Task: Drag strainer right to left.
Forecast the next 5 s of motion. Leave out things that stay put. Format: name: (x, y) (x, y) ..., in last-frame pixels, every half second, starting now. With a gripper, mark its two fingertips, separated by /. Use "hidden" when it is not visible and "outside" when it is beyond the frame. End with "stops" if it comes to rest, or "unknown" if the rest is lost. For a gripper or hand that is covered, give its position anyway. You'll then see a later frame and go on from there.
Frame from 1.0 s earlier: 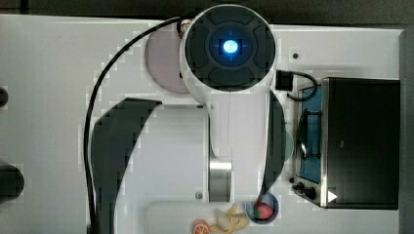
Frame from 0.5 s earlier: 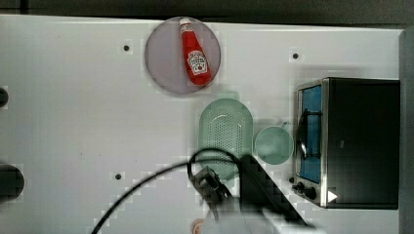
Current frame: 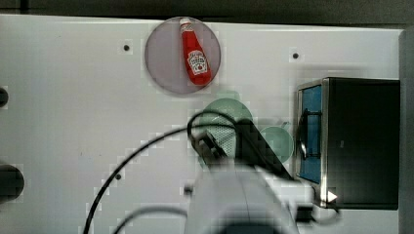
green oval strainer: (226, 139) (226, 139) (226, 139) (222, 140) (209, 141) (193, 140) (176, 139) (153, 139) (129, 137) (106, 137) (98, 138)
gripper: (237, 183)/(211, 144) (221, 173)/(211, 143) (216, 147)/(211, 119) (207, 155)/(204, 129) (207, 156)/(205, 130) (194, 155)/(194, 129) (159, 157)/(159, 131) (131, 155)/(130, 129) (119, 154)/(118, 128) (104, 152)/(105, 126) (76, 152)/(77, 126)

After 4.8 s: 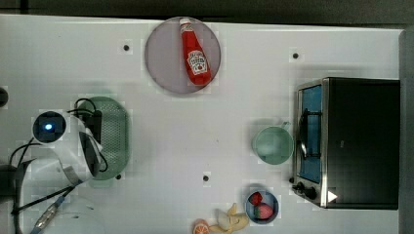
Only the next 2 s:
green oval strainer: (102, 138) (91, 139) (84, 139) (84, 139) hidden
gripper: (86, 152)/(87, 126) (70, 155)/(71, 129) (78, 160)/(77, 134) (86, 135)/(76, 104) (207, 105)/(181, 63)

